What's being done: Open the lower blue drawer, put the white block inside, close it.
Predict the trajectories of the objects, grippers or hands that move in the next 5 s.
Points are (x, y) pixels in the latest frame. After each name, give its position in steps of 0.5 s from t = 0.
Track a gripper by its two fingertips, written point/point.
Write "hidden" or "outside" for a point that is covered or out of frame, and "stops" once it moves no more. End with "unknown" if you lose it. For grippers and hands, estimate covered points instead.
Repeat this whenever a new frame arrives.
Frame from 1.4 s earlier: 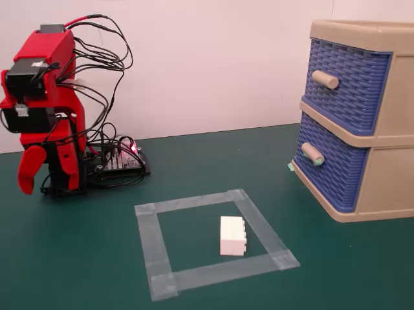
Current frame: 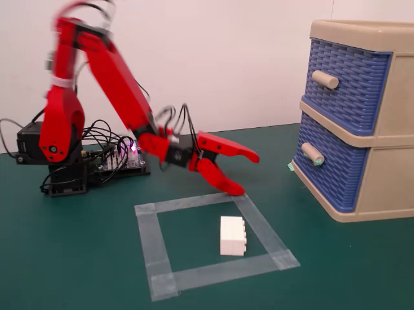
white block: (233, 236) (233, 236) (233, 236) (233, 236) (233, 236) (233, 236) (233, 229) (235, 196) (238, 162) (247, 133) (286, 118)
blue drawer with green-tipped handle: (356, 157) (356, 157) (356, 157) (343, 158) (329, 160) (314, 161) (303, 162) stops
red robot gripper: (258, 160)/(243, 192) (309, 134)/(309, 170) (318, 145)/(316, 172) (304, 146)/(298, 166) (279, 164)/(258, 178) (254, 183)/(218, 190) (235, 193)/(189, 196) (244, 170)/(201, 177) (253, 147)/(214, 158) (266, 123)/(232, 138) (298, 94)/(272, 112)

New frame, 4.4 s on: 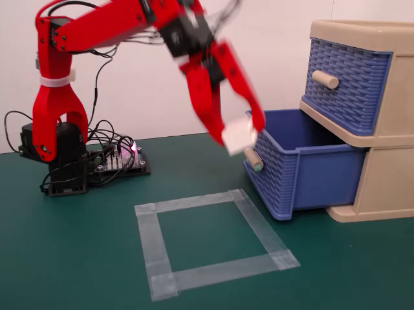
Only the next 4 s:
white block: (239, 136) (279, 121) hidden hidden hidden hidden hidden hidden hidden
blue drawer with green-tipped handle: (303, 162) (303, 162) (303, 162) (303, 162) (335, 159) (356, 157) stops
red robot gripper: (260, 129)/(224, 143) (291, 99)/(264, 118) (264, 84)/(229, 100) (245, 128)/(205, 135) (292, 153)/(258, 166) (279, 108)/(240, 124) (74, 176)/(21, 177) (77, 185)/(28, 189) (79, 192)/(33, 198)

